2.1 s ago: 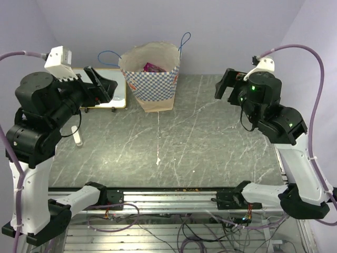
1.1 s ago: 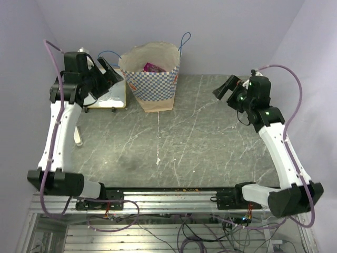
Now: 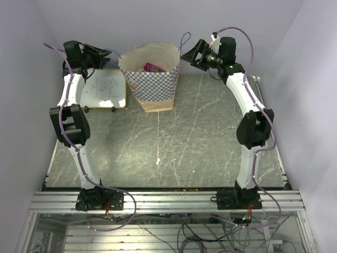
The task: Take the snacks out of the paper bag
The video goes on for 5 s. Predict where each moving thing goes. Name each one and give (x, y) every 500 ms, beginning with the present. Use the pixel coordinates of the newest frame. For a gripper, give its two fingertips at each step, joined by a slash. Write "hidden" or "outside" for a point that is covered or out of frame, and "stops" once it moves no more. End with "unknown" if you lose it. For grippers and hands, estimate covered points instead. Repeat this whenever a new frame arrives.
blue checkered paper bag: (151, 76) (151, 76) (152, 76) (151, 85) (147, 110) (149, 117) (155, 120) (156, 120) (156, 122) (142, 121) (129, 122)
green REAL chip bag: hidden hidden hidden hidden hidden hidden hidden (155, 132) (155, 132) (138, 132) (123, 132)
purple candy bag: (154, 73) (154, 73) (154, 73) (155, 83) (155, 109) (157, 113) (165, 116) (165, 116) (164, 116) (148, 118) (133, 120)
yellow M&M's packet: hidden hidden hidden hidden (136, 112) (137, 118) (144, 120) (144, 120) (144, 118) (130, 115) (119, 113)
teal Fox's candy bag: hidden hidden hidden hidden hidden (142, 116) (149, 118) (150, 118) (149, 117) hidden hidden
robot's left gripper: (111, 59)/(112, 53) (114, 55)/(114, 54) (118, 53)/(118, 53) (121, 57)/(121, 57) (117, 85)/(117, 85) (109, 100)/(110, 99) (98, 108)/(109, 99) (112, 99)/(117, 93) (115, 90)/(115, 90) (100, 80)/(100, 80) (114, 74)/(114, 74)
robot's right gripper: (181, 58)/(190, 64) (174, 48)/(181, 52) (173, 48)/(174, 49) (182, 59)/(182, 59) (167, 90)/(167, 90) (181, 100)/(181, 100) (185, 102)/(189, 102) (182, 101)/(195, 102) (181, 97)/(186, 98) (157, 107)/(157, 107) (156, 130)/(156, 130)

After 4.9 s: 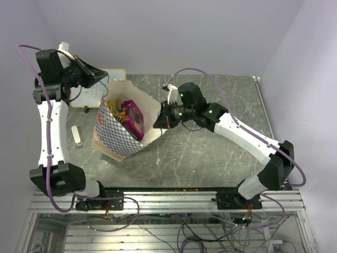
blue checkered paper bag: (128, 121) (134, 127) (135, 131) (137, 132) (138, 132) (138, 132) (138, 132) (136, 133) stops
green REAL chip bag: (122, 132) (127, 133) (126, 131) (125, 131) (124, 130) (125, 130) (128, 129) stops
purple candy bag: (132, 120) (141, 124) (145, 127) (145, 128) (144, 128) (144, 129) (145, 130) (146, 133) stops
yellow M&M's packet: (116, 113) (130, 116) (132, 117) (132, 117) (131, 116) (131, 115) (131, 114) (133, 115) (132, 116) (132, 119) hidden
robot's left gripper: (108, 73)/(108, 73) (133, 86)/(133, 86) (131, 92)/(131, 92) (131, 93)/(131, 93) (131, 93)/(131, 93) (130, 92)/(130, 92) (128, 92)/(128, 92) (124, 89)/(124, 89) stops
robot's right gripper: (153, 127)/(154, 127) (162, 143)/(163, 143) (163, 156)/(170, 150) (172, 136)/(186, 128) (132, 128)/(141, 122) (122, 136)/(129, 131) (127, 133)/(128, 133) (131, 125)/(132, 125) (125, 130)/(133, 126) (124, 116)/(133, 113) (122, 127)/(126, 125)

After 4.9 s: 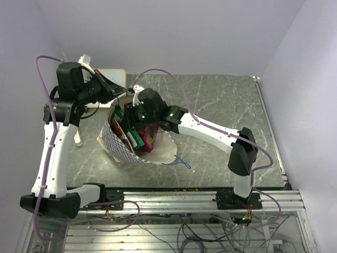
green REAL chip bag: (128, 129) (131, 122) (144, 108) (174, 91) (202, 83) (246, 112) (243, 130) (235, 130) stops
robot's left gripper: (126, 89)/(126, 89) (123, 87)/(123, 87) (117, 85)/(117, 85) (119, 88)/(119, 88) (121, 88)/(121, 88) (123, 88)/(123, 88) (124, 88)/(124, 88) (124, 90)/(124, 90) (127, 91)/(127, 91) (127, 95)/(127, 95) (130, 95)/(130, 95)
robot's right gripper: (121, 125)/(126, 123) (125, 117)/(125, 117) (136, 99)/(137, 99) (174, 70)/(175, 70) (207, 60)/(208, 60) (250, 99)/(250, 100) (220, 103)/(229, 105) (199, 104)/(209, 107) (185, 108)/(195, 108) (146, 127)/(152, 120) (132, 147)/(135, 140)

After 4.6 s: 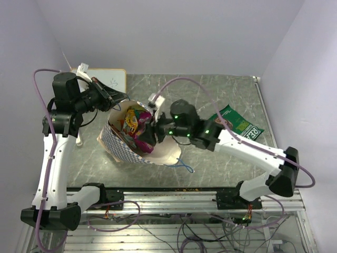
red Doritos bag: (121, 138) (123, 142) (126, 144) (127, 143) (128, 143) (141, 135) (169, 118) (202, 104) (222, 110) (221, 108) (231, 116)
robot's left gripper: (127, 95)/(127, 95) (133, 95)/(133, 95) (140, 97)/(140, 97) (139, 97)/(139, 97) (138, 97)/(138, 97) (130, 96)/(130, 96) (130, 95)/(130, 95) (133, 94)/(133, 94) (137, 96)/(137, 96) (139, 95)/(139, 95) (140, 95)/(140, 95)
robot's right gripper: (137, 137)/(142, 130) (128, 153)/(132, 145) (116, 157)/(123, 145) (123, 152)/(133, 140) (125, 147)/(126, 146) (135, 132)/(136, 131) (162, 116)/(163, 116) (205, 85)/(206, 85) (231, 91)/(232, 91) (225, 95)/(226, 95) (241, 121)/(241, 121)

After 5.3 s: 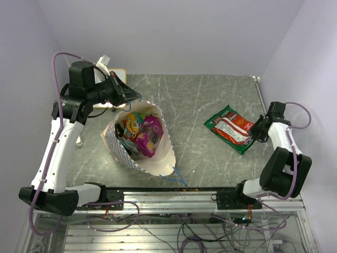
purple candy bag: (149, 136) (149, 136) (150, 137) (150, 137) (150, 137) (150, 137) (150, 137) (150, 137) (150, 140) (144, 142) (145, 141)
robot's left gripper: (141, 95)/(141, 95) (140, 96)/(140, 96) (139, 100)/(139, 100) (139, 102)/(139, 102) (139, 103)/(139, 103) (138, 105)/(138, 105) (138, 111)/(138, 111) stops
robot's right gripper: (248, 135)/(249, 135) (241, 129)/(242, 130) (247, 134)/(257, 143) (214, 116)/(226, 121) (157, 145)/(167, 139) (142, 157)/(151, 151) (141, 151)/(153, 143) (140, 148)/(149, 142) (149, 143)/(150, 142) (145, 146)/(146, 146) (148, 143)/(149, 142)

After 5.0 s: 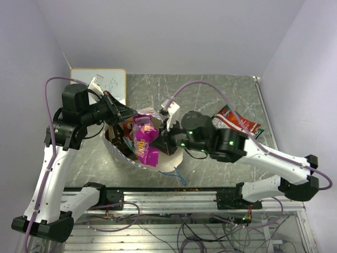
blue checkered paper bag: (141, 140) (142, 140) (141, 139) (140, 137) (140, 137) (140, 137) (142, 139) (144, 142) (146, 149) (143, 147) (143, 147)
purple candy bag: (145, 140) (183, 109) (212, 96) (234, 118) (244, 124) (248, 131) (246, 134) stops
teal Fox's candy bag: (138, 137) (140, 137) (140, 136) (140, 136) (140, 136) (140, 136) (140, 136) (141, 139) (144, 142) stops
brown snack packet: (119, 140) (119, 140) (119, 140) (119, 140) (119, 140) (119, 140) (119, 140) (122, 146) (128, 156) (125, 154) (124, 152)
robot's left gripper: (136, 112)/(136, 112) (136, 112)/(136, 112) (136, 110)/(136, 110) (138, 109)/(138, 109) (139, 110)/(139, 110) (139, 110)/(139, 110) (139, 113)/(139, 113) (148, 127)/(148, 127) (155, 126)/(155, 126) (151, 123)/(151, 123) (150, 123)/(150, 123)
robot's right gripper: (150, 143)/(151, 142) (188, 114)/(189, 113) (214, 95)/(215, 95) (238, 118)/(239, 117) (247, 126)/(248, 125) (240, 141)/(243, 138) (225, 135)/(238, 124) (182, 134)/(192, 121) (164, 165)/(166, 150) (140, 168)/(146, 153) (124, 160)/(131, 149)

